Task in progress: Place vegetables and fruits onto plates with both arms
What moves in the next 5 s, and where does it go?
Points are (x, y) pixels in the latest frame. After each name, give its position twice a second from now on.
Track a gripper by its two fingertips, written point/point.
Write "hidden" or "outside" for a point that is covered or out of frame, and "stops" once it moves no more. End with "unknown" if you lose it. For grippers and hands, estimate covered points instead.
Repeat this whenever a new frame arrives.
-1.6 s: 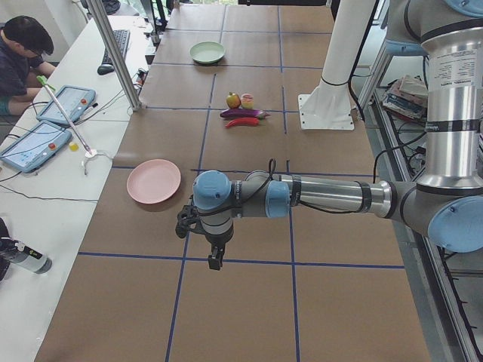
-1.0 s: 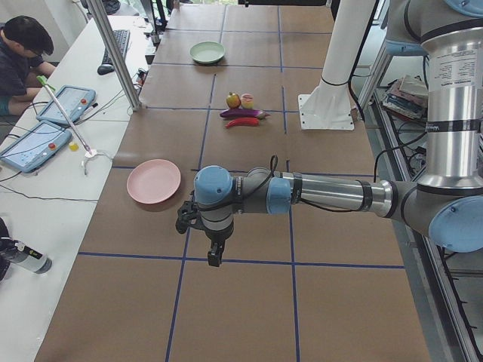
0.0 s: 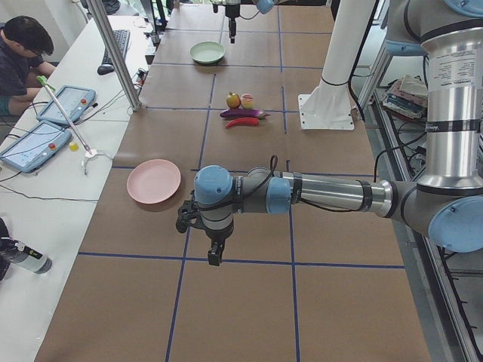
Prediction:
pink-yellow peach: (247, 101) (247, 101) (247, 101) (246, 98) (243, 91) (240, 83) (228, 66) (213, 47) (211, 46) hidden hidden
robot's right gripper: (234, 47)/(232, 41) (242, 81)/(242, 73) (243, 102)/(244, 91) (245, 105)/(245, 93) (246, 108)/(246, 96) (243, 98)/(243, 88) (227, 67)/(226, 58) (212, 50)/(210, 42) (213, 49)/(210, 42) (209, 48)/(206, 40) (214, 71)/(213, 62)

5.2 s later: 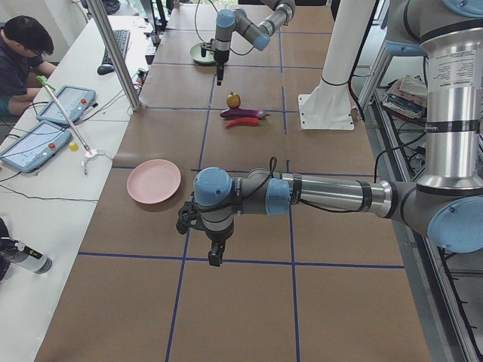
yellow-red pomegranate: (233, 100) (233, 100) (233, 100) (232, 99) (230, 97) (228, 96) (222, 85) (214, 69) (207, 53) stops
robot's right gripper: (219, 86)/(219, 77) (227, 103)/(226, 92) (229, 104)/(226, 92) (233, 105)/(229, 94) (236, 107)/(232, 96) (235, 107)/(232, 96) (216, 85)/(214, 76) (205, 56)/(202, 48) (210, 53)/(206, 45) (204, 43)/(202, 35) (207, 16)/(205, 9)

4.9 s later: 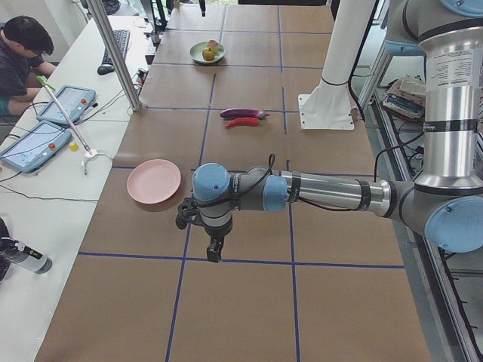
purple eggplant: (244, 113) (244, 113) (244, 113) (244, 113) (244, 112) (244, 111) (231, 114) (209, 119) (188, 130) (170, 152) (158, 165)
robot's left gripper: (218, 258)/(226, 232) (203, 246)/(215, 222) (189, 211)/(199, 189) (212, 150)/(218, 133) (235, 118)/(236, 104) (242, 115)/(242, 104) (242, 116)/(242, 109) (223, 111)/(223, 106) (175, 144)/(176, 139) (154, 170)/(156, 164) (157, 157)/(162, 142)
robot's right gripper: (205, 19)/(203, 11) (235, 5)/outside (246, 3)/outside stops

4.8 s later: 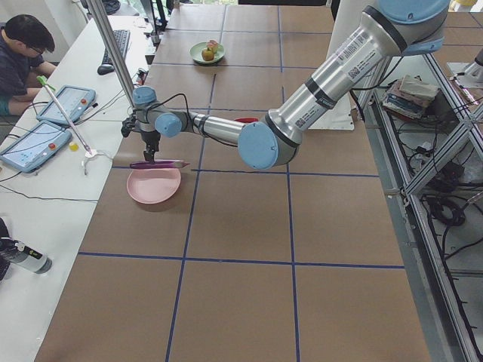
red chili pepper: (242, 122) (242, 122) (242, 122) (242, 122) (241, 123) (212, 137) (183, 152) (154, 166) (152, 174) (152, 179) hidden
robot's left gripper: (153, 164)/(157, 153) (178, 144)/(181, 128) (227, 129)/(228, 117) (246, 125)/(246, 115) (248, 125)/(248, 118) (246, 123)/(246, 120) (207, 130)/(208, 127) (161, 168)/(163, 165) (151, 173)/(157, 163) (142, 189)/(155, 173) (134, 236)/(150, 213)

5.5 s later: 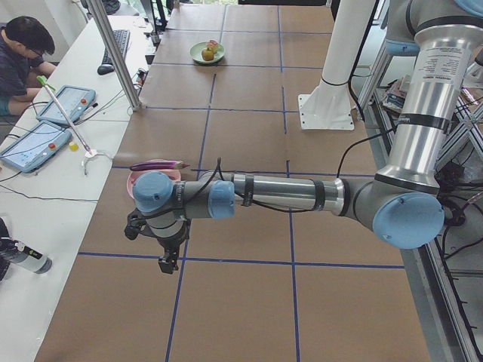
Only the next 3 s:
robot's left gripper: (175, 268)/(186, 240) (210, 273)/(219, 245) (230, 270)/(236, 241) (223, 264)/(230, 236) (218, 261)/(227, 234) stops

